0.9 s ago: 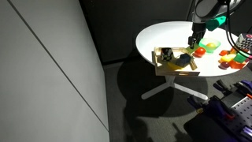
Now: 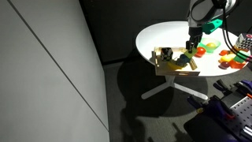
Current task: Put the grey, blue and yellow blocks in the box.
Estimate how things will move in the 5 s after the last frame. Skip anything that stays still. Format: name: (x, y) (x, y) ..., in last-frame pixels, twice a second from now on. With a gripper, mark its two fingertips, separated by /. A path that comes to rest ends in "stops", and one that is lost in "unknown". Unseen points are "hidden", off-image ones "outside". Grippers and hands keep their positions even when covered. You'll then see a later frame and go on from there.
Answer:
gripper: (195, 50)/(191, 53) (196, 51)/(191, 55) (195, 53)/(191, 56) (193, 52)/(189, 55) (193, 52)/(188, 56) (194, 51)/(187, 56) (195, 48)/(186, 54) (197, 44)/(187, 48) (204, 41)/(195, 45) (218, 37)/(209, 42) (232, 31)/(223, 36)

